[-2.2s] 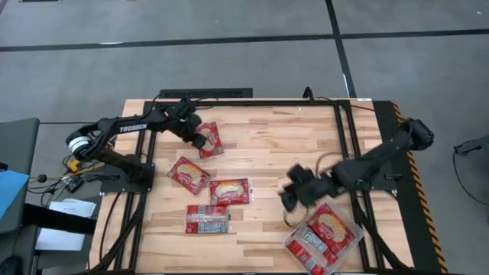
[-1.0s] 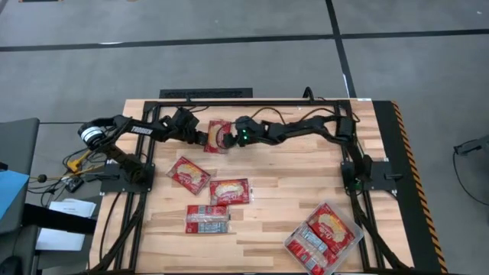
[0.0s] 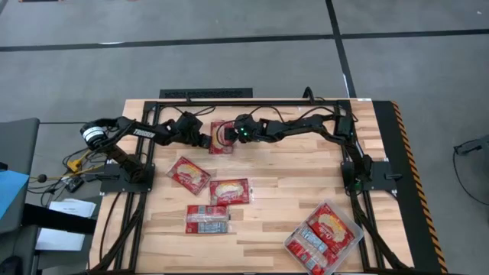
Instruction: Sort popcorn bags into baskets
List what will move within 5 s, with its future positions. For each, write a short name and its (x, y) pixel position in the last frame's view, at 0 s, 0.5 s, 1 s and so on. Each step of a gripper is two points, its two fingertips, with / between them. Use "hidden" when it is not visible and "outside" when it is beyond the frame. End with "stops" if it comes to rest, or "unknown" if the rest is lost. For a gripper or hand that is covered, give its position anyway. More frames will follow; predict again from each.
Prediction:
red popcorn bag: (222, 137) (222, 139) (222, 140) (261, 153) (307, 175) (339, 218) (336, 229) (334, 228) (331, 228) stops
robot's left gripper: (208, 148)/(208, 148) (209, 149)/(209, 149) (211, 153)/(211, 153) (209, 145)/(209, 145) (206, 137)/(206, 137) (206, 135)/(206, 135) (204, 138)/(204, 138) (203, 137)/(204, 137) (202, 135)/(204, 135) (202, 136)/(204, 136) (196, 166)/(197, 167)
robot's right gripper: (227, 136)/(236, 137) (220, 144)/(228, 143) (225, 145)/(226, 145) (252, 137)/(252, 136) (322, 175)/(322, 175) (346, 221)/(347, 221) (345, 230)/(346, 229) (346, 229)/(347, 227) (344, 227)/(345, 224) (337, 226)/(341, 221) (304, 201)/(306, 196)

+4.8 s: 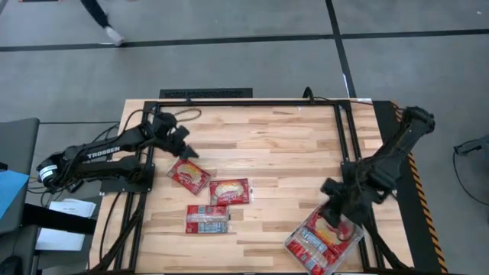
red popcorn bag with blue label: (208, 219) (208, 219) (208, 219) (212, 222) (224, 219) (239, 211) (247, 207) stops
red popcorn bag: (230, 192) (230, 192) (230, 192) (230, 192) (236, 187) (246, 180) (251, 176) stops
robot's left gripper: (198, 155)/(200, 156) (200, 177)/(200, 177) (193, 207)/(193, 207) (189, 220)/(189, 220) (208, 227)/(208, 227) (236, 209)/(236, 209) (233, 202)/(233, 202) (234, 211)/(234, 211) (233, 213)/(233, 213) (233, 213)/(233, 213) (237, 212)/(237, 212)
robot's right gripper: (318, 214)/(320, 209) (282, 192)/(284, 187) (257, 210)/(258, 205) (253, 218)/(255, 213) (251, 215)/(253, 211) (260, 209)/(262, 204) (261, 199)/(263, 194) (259, 203)/(263, 193) (259, 208)/(264, 198) (257, 210)/(262, 200) (257, 210)/(260, 203)

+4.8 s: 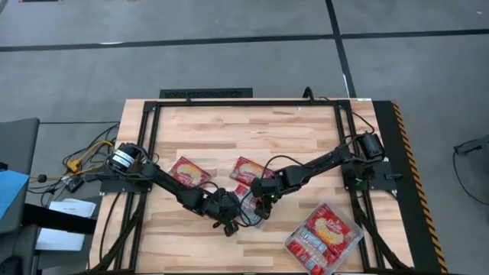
red popcorn bag with blue label: (249, 205) (251, 207) (256, 203) (285, 220) (310, 244) (313, 253) stops
robot's left gripper: (235, 213)/(235, 213) (238, 211)/(238, 211) (237, 207)/(237, 207) (223, 180)/(223, 180) (221, 176)/(221, 176) (221, 172)/(221, 172) (221, 171)/(221, 171) (223, 171)/(224, 172) (240, 180)/(240, 180) (238, 182)/(238, 182) (236, 184)/(236, 184)
robot's right gripper: (257, 211)/(261, 202) (259, 206)/(260, 205) (262, 204)/(262, 203) (294, 216)/(294, 216) (334, 248)/(334, 248) (327, 249)/(327, 249) (324, 253)/(325, 250) (314, 242)/(317, 233) (287, 189)/(293, 181) (265, 175)/(268, 166) (259, 167)/(262, 160)

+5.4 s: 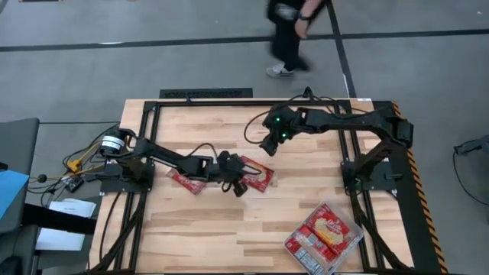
red popcorn bag: (253, 174) (253, 174) (254, 174) (253, 174) (252, 175) (256, 177) (280, 190) (296, 221) (311, 252) stops
robot's left gripper: (248, 173)/(248, 173) (242, 171)/(242, 171) (240, 175)/(240, 175) (236, 178)/(236, 178) (235, 178)/(235, 178) (242, 177)/(242, 177) (223, 148)/(223, 148) (222, 152)/(222, 152) (223, 153)/(223, 153) (223, 154)/(223, 154) (218, 169)/(218, 169)
robot's right gripper: (259, 147)/(263, 141) (259, 151)/(263, 146) (258, 150)/(263, 144) (258, 166)/(262, 160) (256, 181)/(259, 174) (257, 176)/(257, 175) (291, 194)/(291, 193) (325, 235)/(325, 234) (323, 259)/(324, 258) (314, 258)/(318, 251) (323, 248)/(327, 240)

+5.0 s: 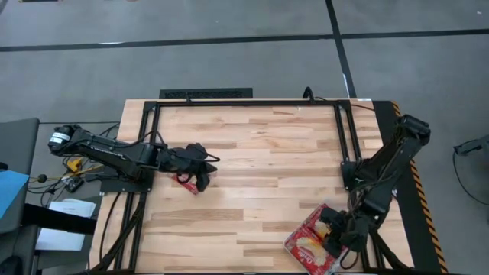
red popcorn bag: (191, 176) (191, 176) (191, 176) (191, 176) (191, 176) (192, 176) (196, 180) (206, 182) (215, 185) (225, 187) (227, 186)
robot's left gripper: (218, 169)/(218, 169) (216, 168)/(216, 168) (216, 168)/(216, 168) (216, 169)/(216, 169) (213, 170)/(213, 170) (195, 178)/(195, 178) (192, 183)/(192, 183) (209, 189)/(209, 189) (222, 189)/(222, 189) (216, 195)/(216, 195) (217, 200)/(217, 200)
robot's right gripper: (323, 248)/(327, 240) (321, 244)/(322, 242) (318, 242)/(319, 241) (318, 248)/(319, 247) (319, 247)/(320, 247) (290, 209)/(291, 208) (273, 183)/(274, 180) (245, 171)/(250, 164) (244, 172)/(248, 167) (244, 171)/(248, 166) (243, 182)/(249, 176)

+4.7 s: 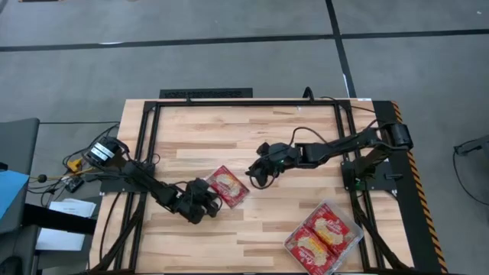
red popcorn bag: (228, 186) (227, 186) (228, 187) (228, 187) (228, 187) (228, 188) (229, 189) (250, 186) (304, 209) (321, 220) (328, 225)
robot's right gripper: (246, 174)/(249, 169) (240, 180)/(245, 175) (240, 179)/(245, 174) (242, 180)/(247, 175) (237, 186)/(241, 180) (236, 190)/(239, 185) (237, 190)/(238, 190) (251, 180)/(251, 180) (316, 211)/(316, 211) (347, 226)/(348, 225) (344, 227)/(345, 226)

